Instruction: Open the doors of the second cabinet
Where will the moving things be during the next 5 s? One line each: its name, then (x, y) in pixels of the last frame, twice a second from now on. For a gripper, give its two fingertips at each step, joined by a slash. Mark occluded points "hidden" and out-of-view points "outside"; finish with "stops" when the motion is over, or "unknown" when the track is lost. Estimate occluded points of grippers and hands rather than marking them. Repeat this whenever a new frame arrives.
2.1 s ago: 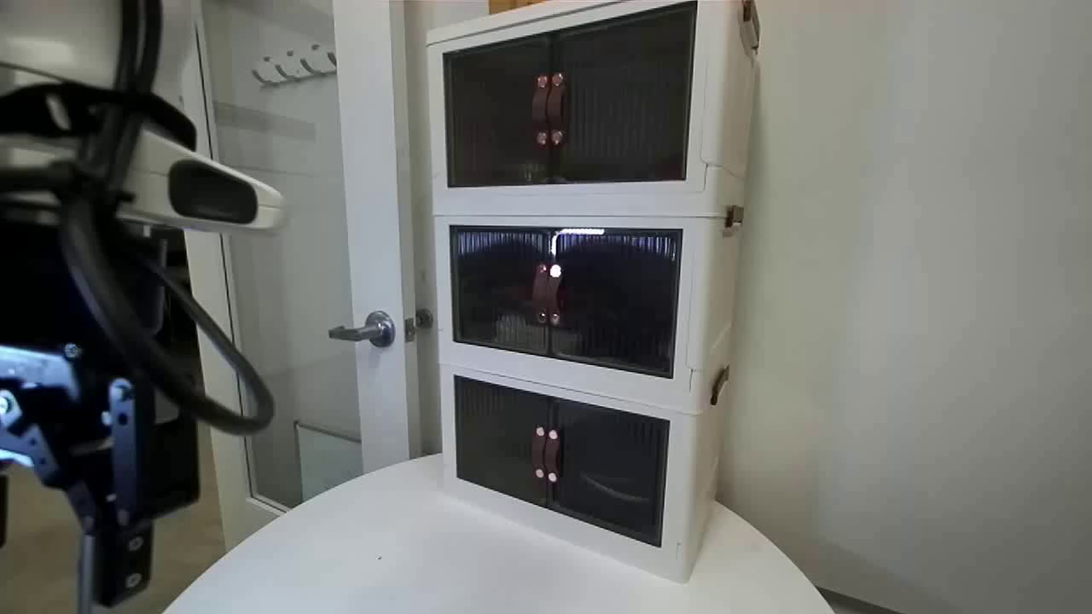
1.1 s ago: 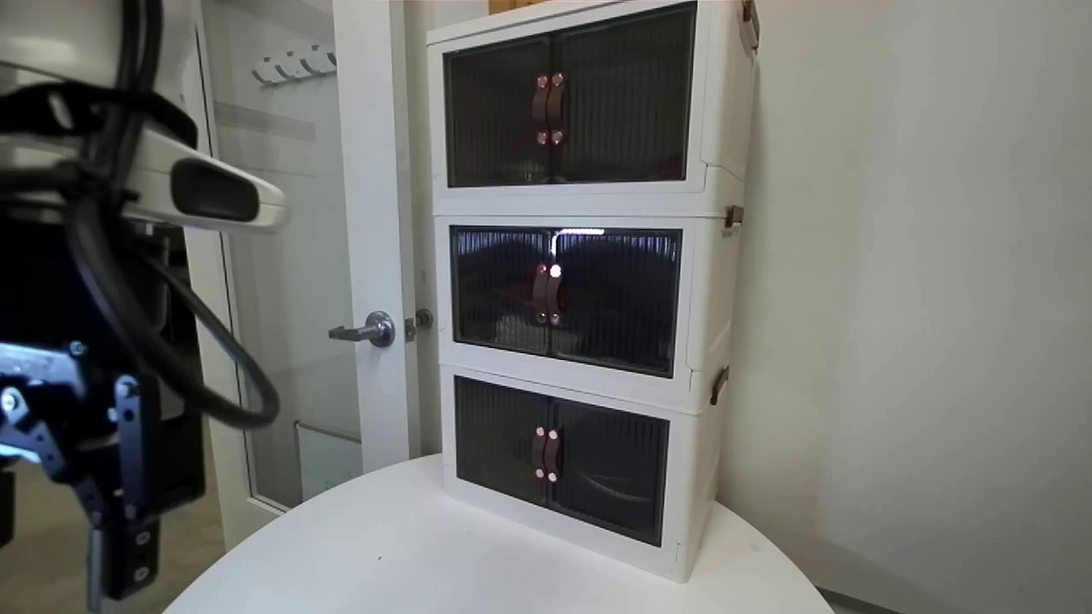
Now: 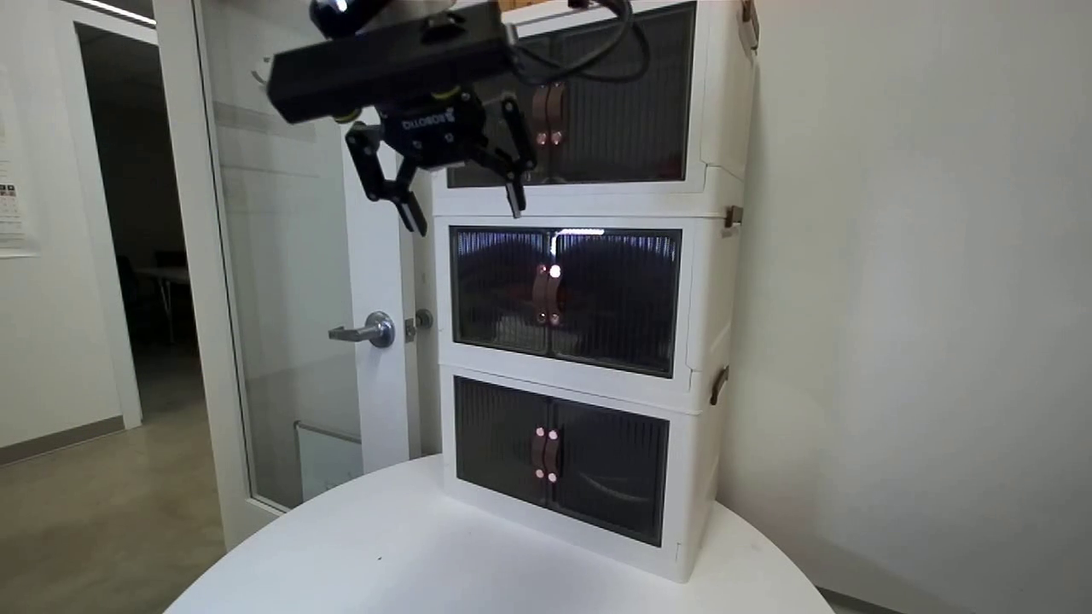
gripper: (520, 213)/(433, 233) (534, 235)/(459, 242) (580, 280)/(512, 288) (580, 275)/(518, 281) (572, 299)/(515, 303) (578, 310)/(523, 313) (577, 305)/(522, 307) (576, 304)/(521, 304) (556, 308)/(501, 307) (554, 308)/(500, 307) (542, 310)/(489, 311)

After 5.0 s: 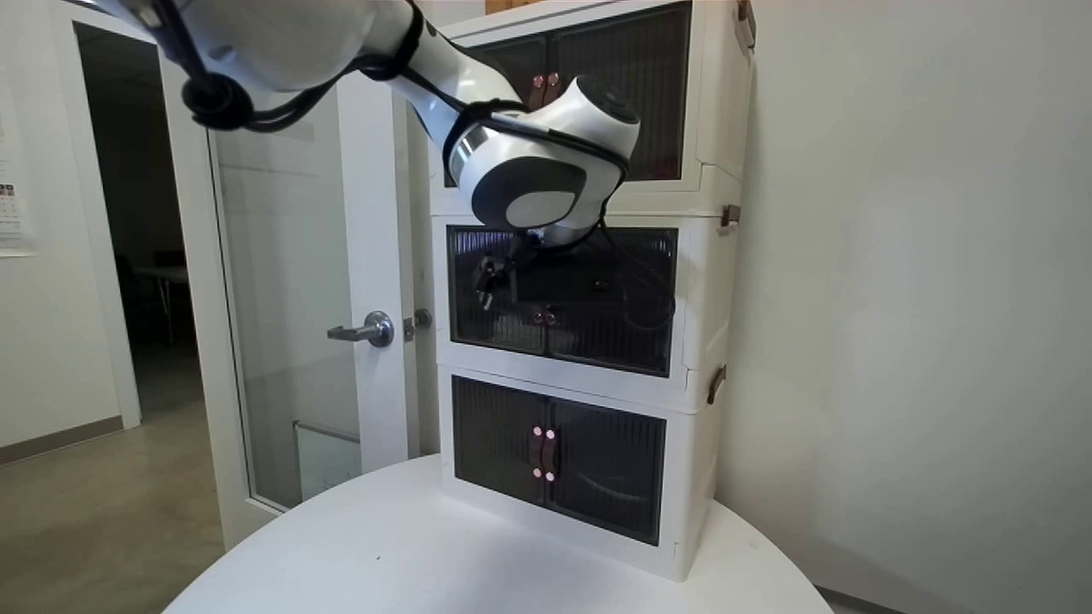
gripper: (542, 310)/(489, 311) (539, 311)/(485, 313) (530, 327)/(471, 332) (536, 335)/(472, 346) (557, 342)/(486, 352) (580, 361)/(501, 365) (573, 354)/(492, 355) (504, 263)/(426, 272) (499, 184)/(446, 205) (524, 214)/(492, 226) (566, 222)/(538, 233)

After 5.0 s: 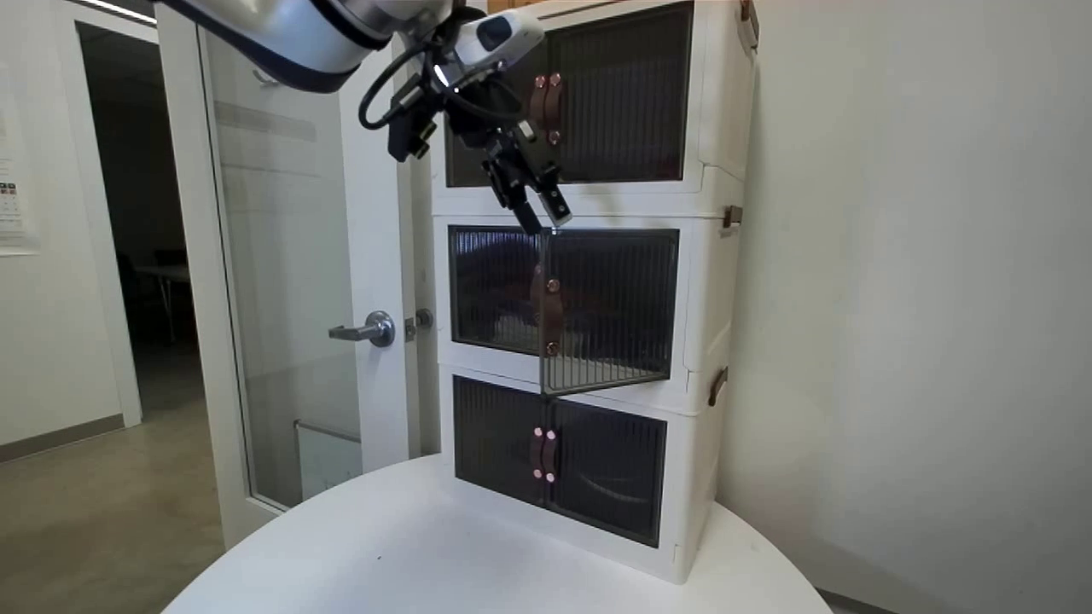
tinted ribbed cabinet door with brown handle: (609, 309) (616, 311) (638, 317) (644, 319) stops
gripper: (566, 222)/(538, 233) (608, 211)/(579, 228) (656, 214)/(623, 235) (746, 202)/(698, 234) (752, 141)/(692, 186) (581, 83)/(527, 127) (494, 163)/(442, 199) (469, 227)/(429, 258) (495, 234)/(467, 260) (521, 251)/(493, 271) (525, 252)/(497, 271)

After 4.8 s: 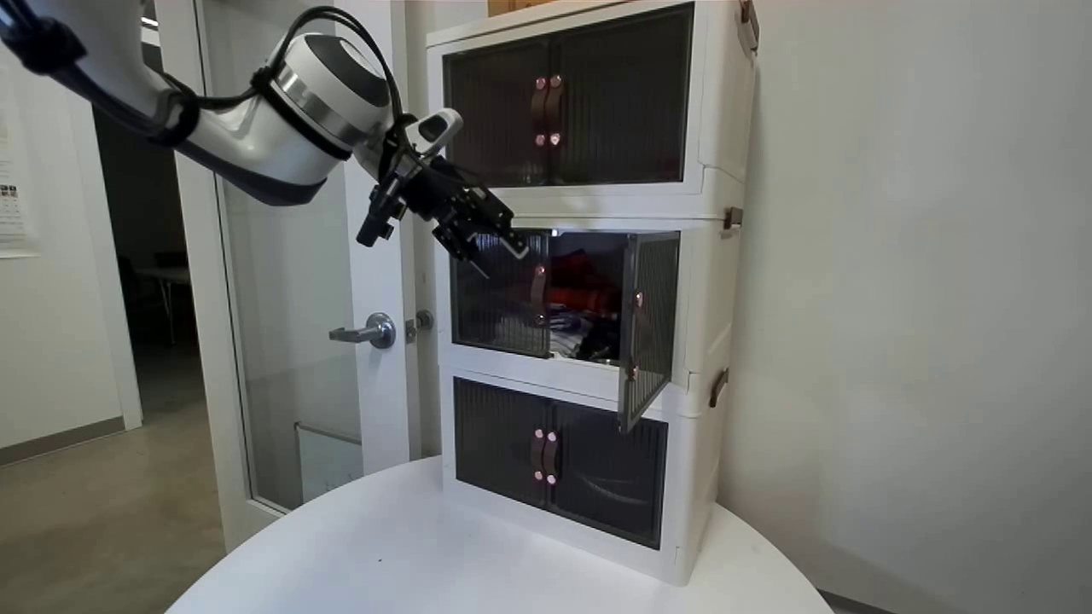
gripper: (525, 252)/(497, 272) (525, 251)/(497, 270) (525, 251)/(497, 270) (525, 251)/(497, 270) (525, 251)/(497, 270) (528, 253)/(499, 273) (527, 260)/(498, 280) (543, 263)/(518, 288) (556, 269)/(534, 291) (565, 270)/(543, 291) (564, 272)/(543, 294)

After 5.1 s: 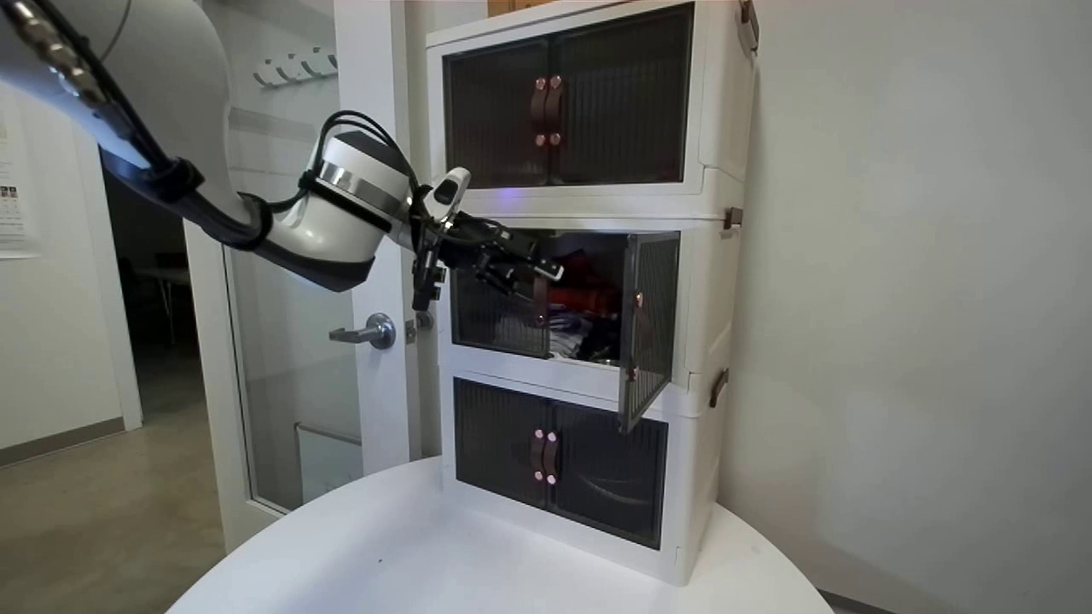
gripper: (561, 272)/(541, 294) (545, 287)/(528, 308) (555, 279)/(537, 301) (563, 262)/(539, 282) (552, 274)/(524, 294) (568, 264)/(541, 287) (574, 275)/(548, 296) (562, 282)/(543, 303) (537, 292)/(519, 312) (478, 292)/(457, 310) (423, 283)/(393, 301)

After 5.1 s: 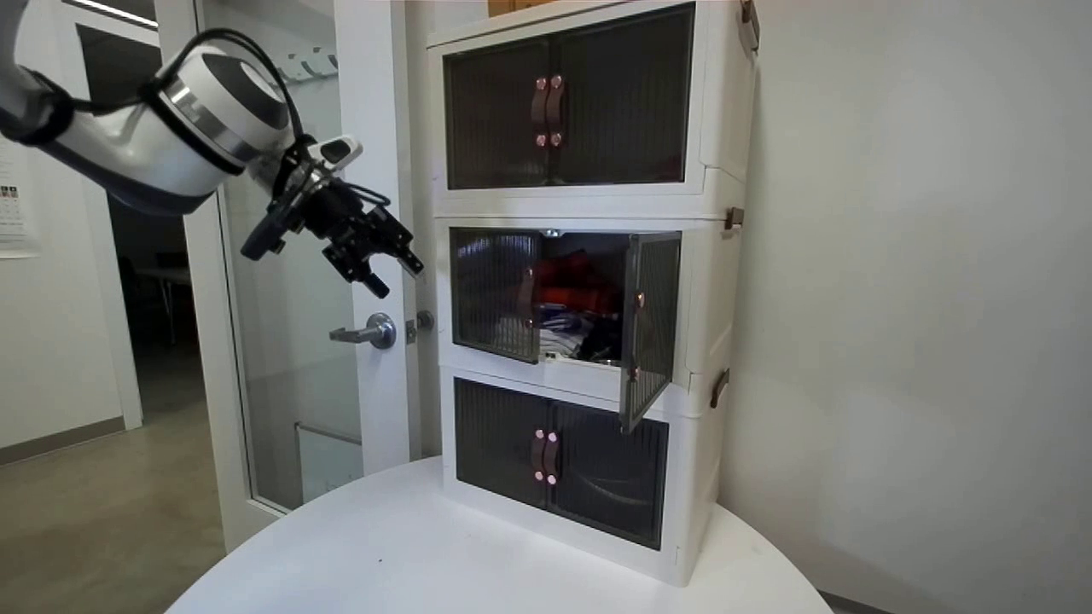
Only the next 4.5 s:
tinted ribbed cabinet door with brown handle: (493, 292) (493, 292) (493, 292) (493, 292) (493, 292) (490, 292) (474, 295) (459, 298) (435, 297) (409, 294)
gripper: (422, 274)/(389, 294) (446, 199)/(398, 227) (522, 152)/(471, 194) (570, 185)/(515, 220) (568, 220)/(517, 249) (547, 236)/(496, 261) (514, 251)/(464, 272) (473, 254)/(422, 271) (449, 252)/(396, 266) (430, 246)/(377, 254)

